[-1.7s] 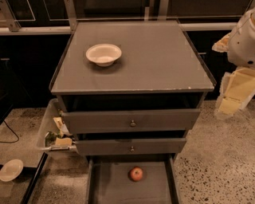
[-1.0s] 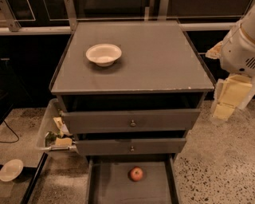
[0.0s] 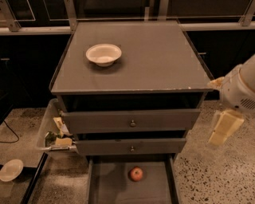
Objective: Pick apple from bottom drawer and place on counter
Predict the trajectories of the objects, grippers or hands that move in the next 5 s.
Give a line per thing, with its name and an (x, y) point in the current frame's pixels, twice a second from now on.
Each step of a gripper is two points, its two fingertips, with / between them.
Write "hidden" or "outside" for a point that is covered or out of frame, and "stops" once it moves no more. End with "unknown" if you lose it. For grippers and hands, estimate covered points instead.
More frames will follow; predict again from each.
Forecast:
robot gripper: (208, 84)/(212, 145) (195, 102)/(199, 156) (188, 114)/(191, 165) (187, 117)/(190, 167) (185, 126)/(187, 174) (181, 136)/(183, 183) (179, 143)/(182, 187) (178, 148)/(180, 191) (178, 152)/(177, 192) (175, 156)/(173, 194) (167, 158)/(168, 195)

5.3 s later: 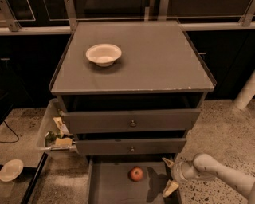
robot gripper: (162, 158)/(164, 196) (160, 158)/(163, 195) (157, 158)/(161, 193) (153, 158)/(155, 192) (149, 157)/(149, 189) (145, 159)/(145, 190) (142, 160)/(141, 191) (141, 161)/(139, 191) (138, 162)/(136, 188) (138, 166)/(135, 183) (137, 166)/(135, 182)

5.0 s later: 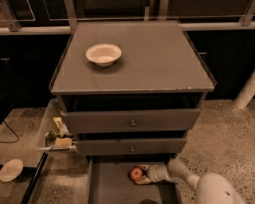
red apple: (136, 174) (137, 174) (138, 176) (139, 177) (142, 177) (152, 171) (155, 169) (158, 161) (166, 149) (174, 138) (177, 130)
robot gripper: (137, 166)/(135, 182) (139, 166)/(135, 182) (139, 167)/(137, 185) (140, 168)/(139, 187) (142, 167)/(141, 187) (151, 160)/(152, 182) (154, 157)/(155, 180) (157, 150)/(158, 173) (165, 137)/(165, 161) (173, 125)/(173, 151) (175, 117)/(176, 143)

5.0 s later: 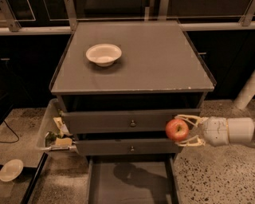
red apple: (177, 130) (176, 127) (173, 117) (172, 94) (171, 72) (170, 66) (167, 56) (166, 57) (165, 59) (164, 61) (164, 62)
robot gripper: (175, 117)/(176, 143) (173, 113)/(174, 140) (170, 103)/(172, 131) (169, 80)/(172, 110) (168, 57)/(172, 88) (167, 52)/(171, 82) (166, 43)/(167, 70) (165, 45)/(165, 71) (165, 48)/(163, 71) (165, 50)/(162, 72) (165, 51)/(162, 73)

